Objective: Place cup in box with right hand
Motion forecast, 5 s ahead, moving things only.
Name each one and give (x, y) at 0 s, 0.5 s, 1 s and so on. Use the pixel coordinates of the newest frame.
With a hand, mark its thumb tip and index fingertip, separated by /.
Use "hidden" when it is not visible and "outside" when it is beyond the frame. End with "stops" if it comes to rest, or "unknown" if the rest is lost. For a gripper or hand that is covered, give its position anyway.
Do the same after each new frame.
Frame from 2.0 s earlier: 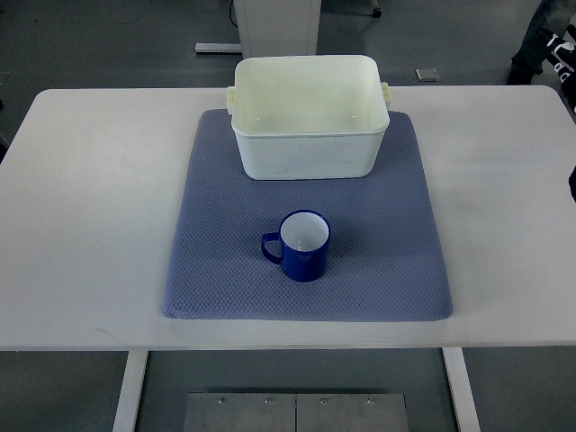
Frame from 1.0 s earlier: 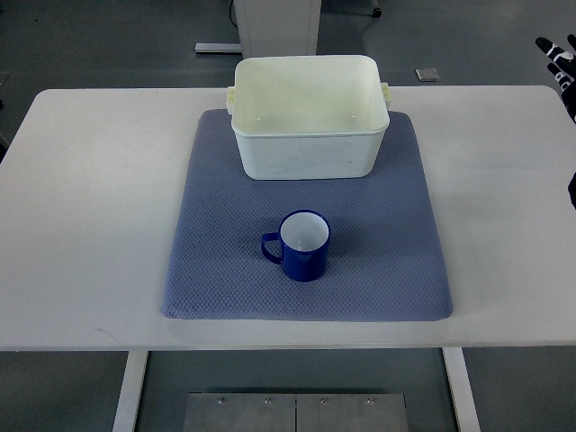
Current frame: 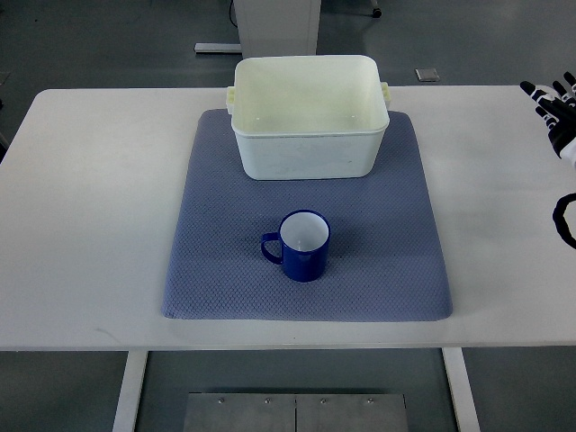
blue mug with white interior: (301, 246) (301, 246) (301, 246) (301, 246) (301, 246) (301, 246) (301, 246) (300, 246) (300, 247) (298, 246) (325, 216)
black and white right robot hand: (523, 85)/(566, 74) (508, 115)/(542, 86) (494, 146)/(518, 98) (455, 193)/(471, 131) (401, 250)/(408, 178) (354, 265)/(360, 190) (313, 271)/(319, 196) (291, 278)/(296, 205) (286, 272)/(287, 214) (281, 267)/(286, 218) (306, 237)/(315, 185)

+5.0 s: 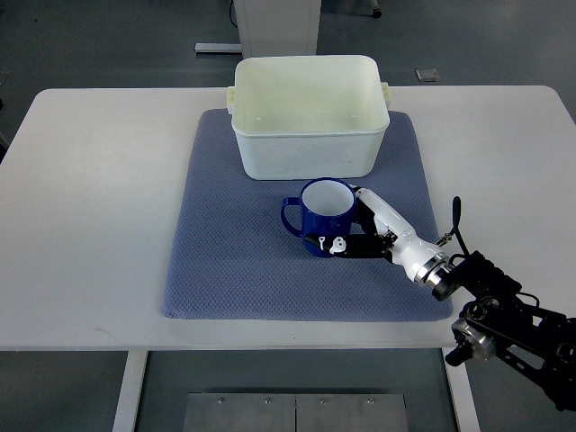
blue mug with white interior: (324, 217) (403, 111) (366, 94) (329, 76) (310, 71) (316, 85) (308, 125) (302, 140) stops
black and white right robot hand: (305, 238)/(314, 186) (378, 129)/(401, 79) (342, 109)/(363, 63) (306, 89)/(325, 46) (287, 83)/(306, 43) (294, 90)/(315, 46) (291, 98)/(325, 38) (294, 91)/(332, 28) (376, 65)/(423, 15) (457, 40)/(515, 2) (459, 63)/(510, 35)

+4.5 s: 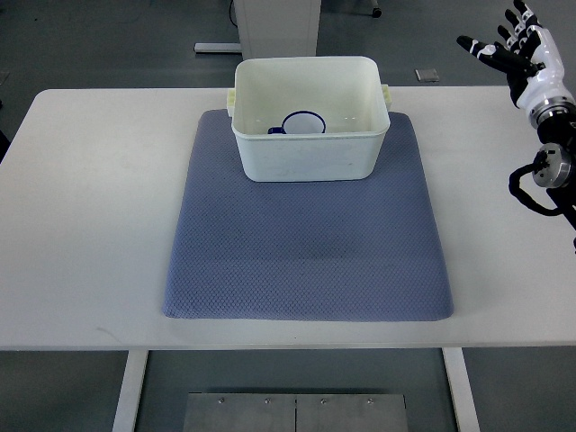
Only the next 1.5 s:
black and white right robot hand: (458, 40)/(516, 2) (459, 63)/(510, 35) (461, 87)/(504, 68) (462, 111)/(499, 101)

